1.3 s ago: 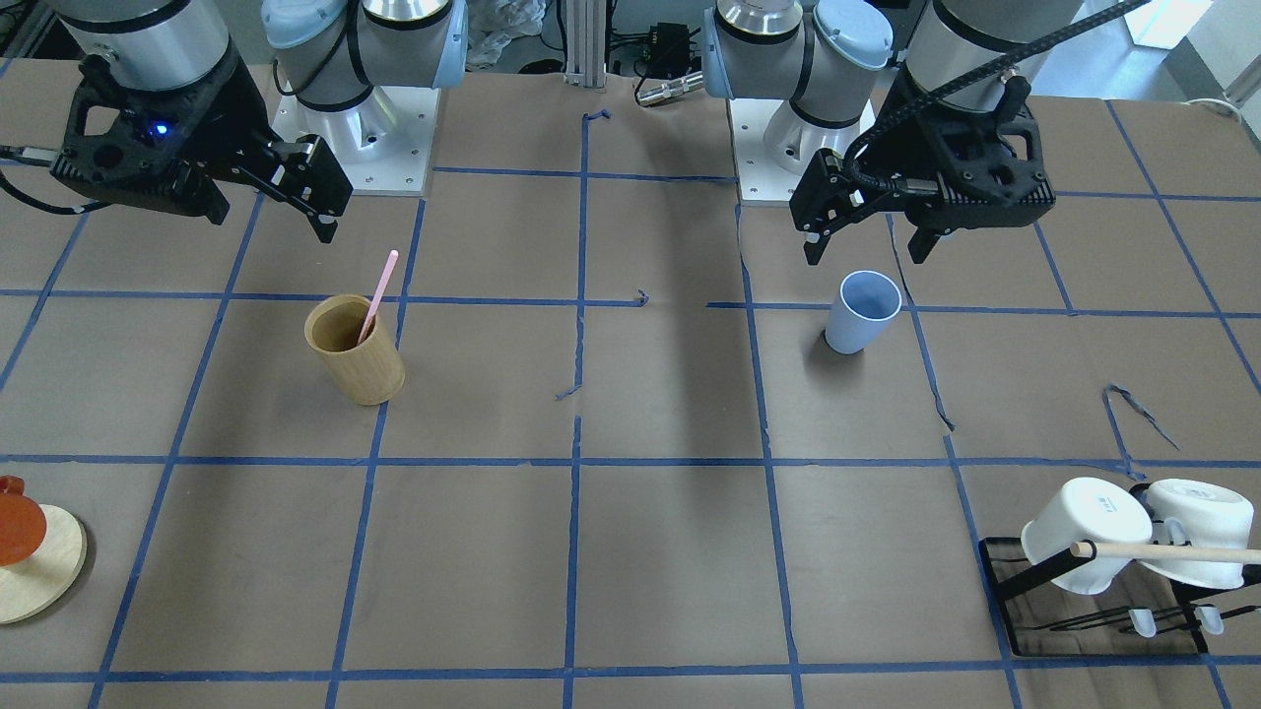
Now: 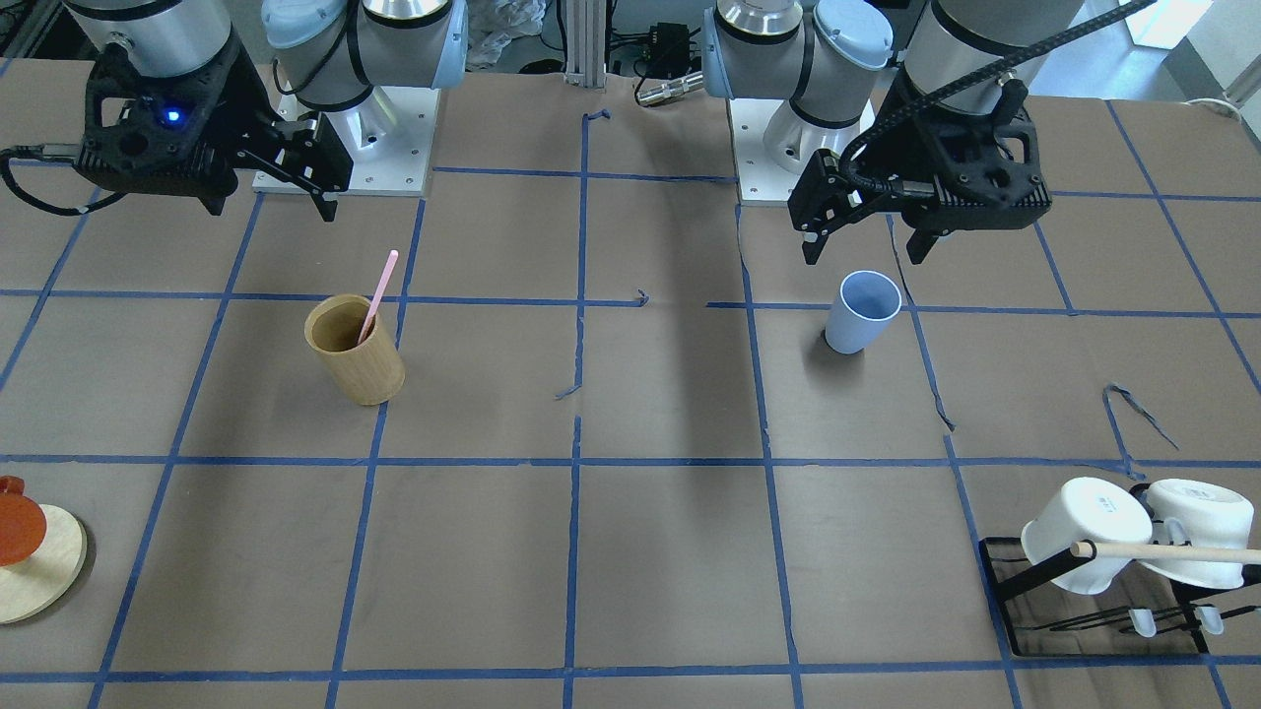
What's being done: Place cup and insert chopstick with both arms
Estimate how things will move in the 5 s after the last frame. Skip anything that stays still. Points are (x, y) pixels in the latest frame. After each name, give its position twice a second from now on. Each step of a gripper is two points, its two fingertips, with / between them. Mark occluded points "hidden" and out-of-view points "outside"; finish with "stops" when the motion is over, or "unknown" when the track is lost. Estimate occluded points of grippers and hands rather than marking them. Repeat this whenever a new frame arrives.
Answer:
light blue cup: (861, 311) (861, 311) (861, 311) (861, 311) (861, 311) (861, 311) (861, 310) (804, 316) (724, 326) (641, 335) (580, 340)
pink chopstick: (370, 313) (370, 313) (370, 313) (370, 313) (370, 313) (370, 313) (370, 313) (370, 312) (370, 311) (362, 303) (356, 292)
robot's left gripper: (908, 255)/(814, 257) (907, 253)/(813, 255) (923, 255)/(828, 251) (995, 268)/(915, 256) (958, 285)/(899, 278) (931, 294)/(879, 289) (897, 296)/(881, 294) (882, 297)/(878, 297) (763, 302)/(759, 303) (654, 323)/(650, 323) (607, 317)/(603, 318)
robot's right gripper: (329, 217)/(226, 210) (328, 218)/(226, 209) (324, 223)/(224, 210) (284, 257)/(202, 219) (350, 285)/(291, 238) (398, 296)/(346, 249) (413, 296)/(370, 254) (403, 282)/(390, 268) (399, 277)/(394, 272) (390, 277)/(386, 271) (382, 253)/(377, 246)

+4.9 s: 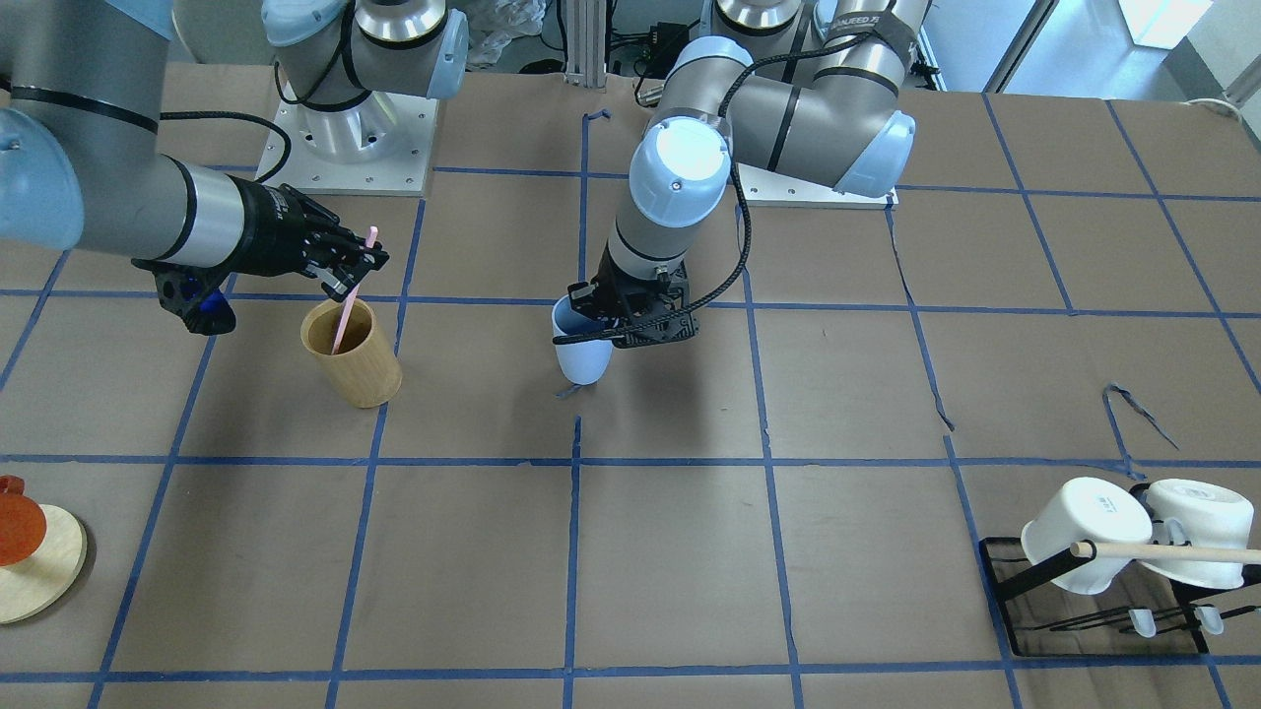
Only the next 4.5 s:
pink chopstick: (353, 295) (366, 282) (379, 269) (426, 261) (518, 258) (575, 268) (584, 297) (595, 314) (607, 327) (607, 327)
robot's left gripper: (614, 320)/(610, 321) (616, 316)/(598, 318) (729, 320)/(654, 317) (878, 301)/(784, 293) (900, 286)/(804, 278) (902, 284)/(806, 277) (904, 285)/(808, 278) (901, 280)/(806, 273) stops
robot's right gripper: (382, 259)/(378, 253) (376, 235)/(372, 228) (407, 223)/(404, 216) (519, 198)/(515, 190) (579, 198)/(576, 191) (598, 222)/(594, 215) (601, 238)/(588, 212) (572, 263)/(539, 202) (454, 269)/(391, 222) (363, 224)/(262, 215)

